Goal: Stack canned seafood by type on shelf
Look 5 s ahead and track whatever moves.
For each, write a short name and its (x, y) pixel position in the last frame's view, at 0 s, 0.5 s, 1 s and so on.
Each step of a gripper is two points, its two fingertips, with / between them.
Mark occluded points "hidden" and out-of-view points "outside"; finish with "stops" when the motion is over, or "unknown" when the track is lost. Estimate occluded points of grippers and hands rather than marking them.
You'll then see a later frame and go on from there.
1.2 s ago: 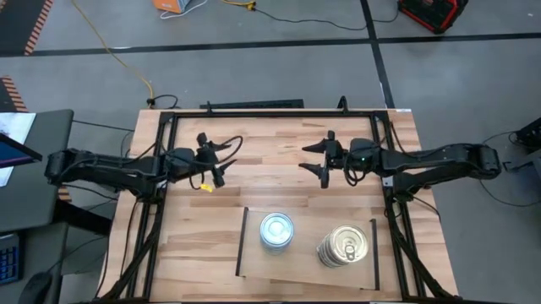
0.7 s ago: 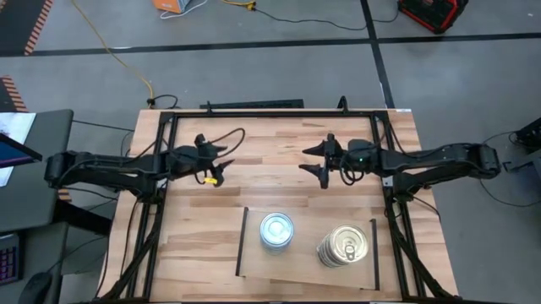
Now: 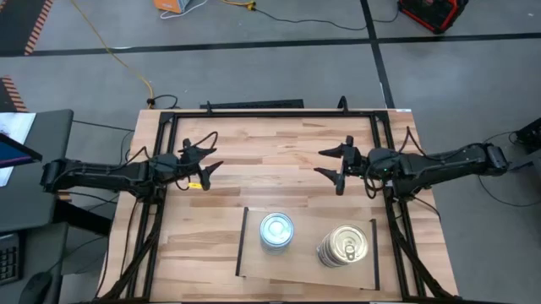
robot's left gripper: (218, 150)/(224, 161) (212, 151)/(218, 161) (208, 153)/(214, 163) (210, 158)/(214, 169) (210, 161)/(214, 173) stops
robot's right gripper: (314, 168)/(318, 152) (327, 166)/(332, 150) (334, 163)/(339, 147) (342, 161)/(346, 145) (332, 161)/(338, 146) (330, 163)/(334, 148) (336, 167)/(340, 153) stops

